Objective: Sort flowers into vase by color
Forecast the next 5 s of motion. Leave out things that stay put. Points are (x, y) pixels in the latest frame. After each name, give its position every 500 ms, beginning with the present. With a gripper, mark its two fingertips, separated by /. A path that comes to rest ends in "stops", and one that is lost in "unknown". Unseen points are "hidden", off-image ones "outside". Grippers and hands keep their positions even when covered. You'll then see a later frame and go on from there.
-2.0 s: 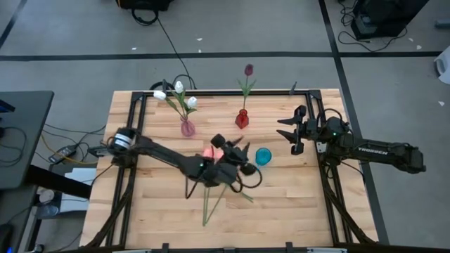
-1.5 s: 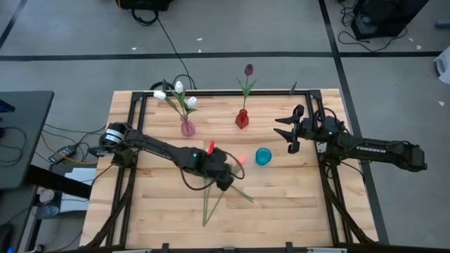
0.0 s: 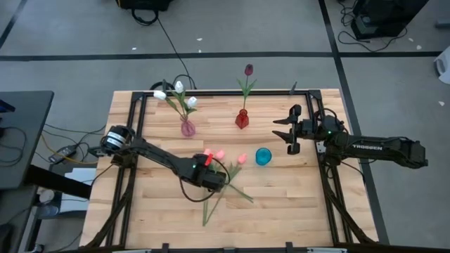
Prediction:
dark red tulip: (222, 180) (222, 180) (221, 180) (220, 179) (221, 178) (219, 179) (215, 183) (215, 179) (211, 182) (209, 183) (206, 183)
pink tulip: (206, 186) (205, 186) (205, 186) (203, 184) (204, 182) (204, 182) (205, 180) stops
robot's left gripper: (207, 175)/(211, 176) (200, 173)/(203, 172) (199, 173)/(205, 171) (199, 167)/(205, 164) (200, 163)/(205, 161) (204, 164)/(204, 164) (214, 160)/(215, 160) (220, 156)/(221, 156) (216, 157)/(221, 160) (204, 164)/(211, 166) (213, 160)/(219, 161)

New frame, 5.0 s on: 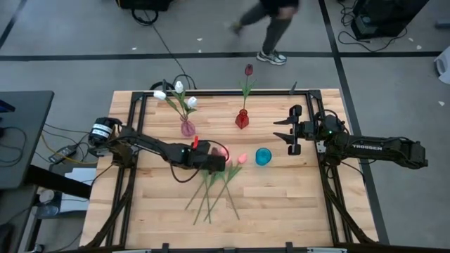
dark red tulip: (206, 183) (206, 183) (206, 183) (205, 183) (205, 176) (235, 152) (253, 136) (262, 128) (266, 131) (269, 132) (272, 130)
robot's left gripper: (213, 160)/(219, 161) (203, 160)/(210, 161) (200, 161)/(206, 163) (202, 160)/(208, 161) (208, 157)/(208, 157) (252, 138)/(252, 138) (267, 129)/(267, 129) (265, 116)/(265, 117) (269, 119)/(269, 120) (270, 129)/(271, 131) (265, 129)/(268, 138)

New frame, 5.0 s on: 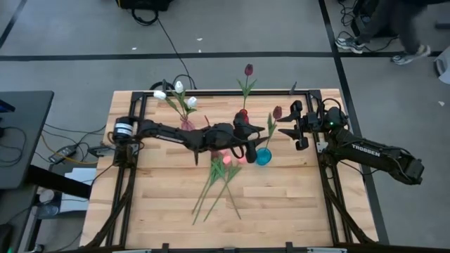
dark red tulip: (226, 182) (226, 182) (226, 182) (226, 182) (222, 182) (212, 181) (212, 168) (228, 136) (241, 106) (248, 88) (245, 93)
robot's left gripper: (265, 129)/(268, 138) (232, 153)/(238, 157) (217, 162)/(224, 164) (213, 159)/(220, 161) (216, 159)/(219, 160) (218, 159)/(219, 159) (220, 150)/(221, 150) (232, 124)/(233, 124) (253, 81)/(254, 81) (254, 78)/(254, 78) (248, 85)/(248, 86)

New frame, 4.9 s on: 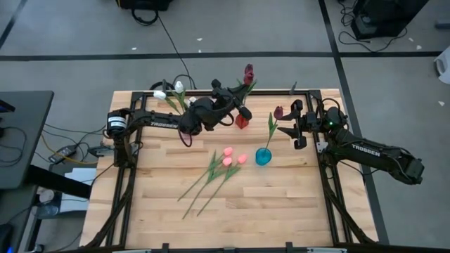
dark red tulip: (245, 91) (243, 101) (240, 109) (239, 115) stops
robot's left gripper: (249, 83)/(249, 84) (245, 89)/(249, 92) (237, 96)/(244, 104) (234, 101)/(241, 109) (236, 116)/(242, 126) (233, 168)/(238, 174) (237, 166)/(242, 171) (237, 162)/(242, 167) (236, 164)/(240, 168) (246, 151)/(249, 156) (264, 133)/(270, 141)

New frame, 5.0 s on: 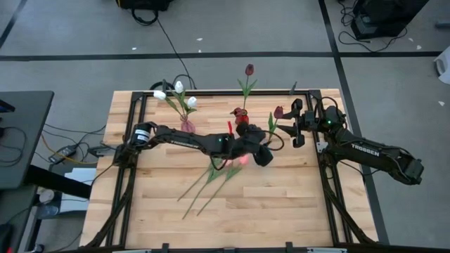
dark red tulip: (272, 130) (272, 129) (273, 127) (272, 126) (271, 126) (272, 124) (275, 121) (278, 119) (278, 119) (279, 119) (282, 115)
blue glass vase: (263, 157) (261, 155) (257, 149) stops
robot's left gripper: (264, 133)/(270, 141) (268, 127)/(274, 135) (274, 129)/(274, 129) (274, 120)/(275, 120) (271, 114)/(272, 115) (270, 116)/(270, 117) (277, 115)/(278, 115) (281, 119)/(282, 120) (282, 121)/(282, 123) (271, 122)/(275, 131) (260, 146)/(262, 156)

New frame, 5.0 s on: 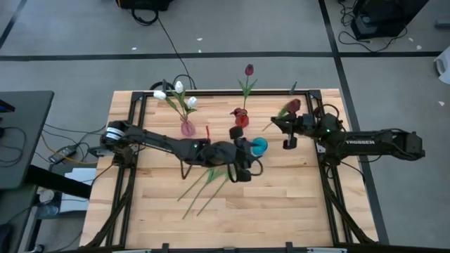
dark red tulip: (282, 115) (259, 99) (251, 98) (248, 100) (252, 104) (255, 102) stops
pink tulip: (222, 184) (222, 184) (222, 184) (222, 184) (222, 184) (222, 184) (222, 184) (221, 184) (233, 169) (259, 138) (265, 127)
robot's left gripper: (260, 146)/(262, 156) (237, 153)/(239, 162) (231, 155)/(233, 163) (231, 160)/(233, 167) (231, 163)/(233, 169) (226, 160)/(230, 166) (236, 165)/(240, 170) (238, 162)/(240, 166) (254, 158)/(255, 159) (278, 125)/(278, 126) (279, 112)/(279, 113)
robot's right gripper: (272, 119)/(272, 119) (253, 103)/(253, 102) (241, 99)/(241, 99) (240, 106)/(241, 105) (242, 112)/(244, 106) (254, 115)/(258, 104) (264, 117)/(269, 107) (263, 120)/(268, 110) (269, 118)/(274, 108) (278, 115)/(283, 106) (279, 114)/(285, 105)

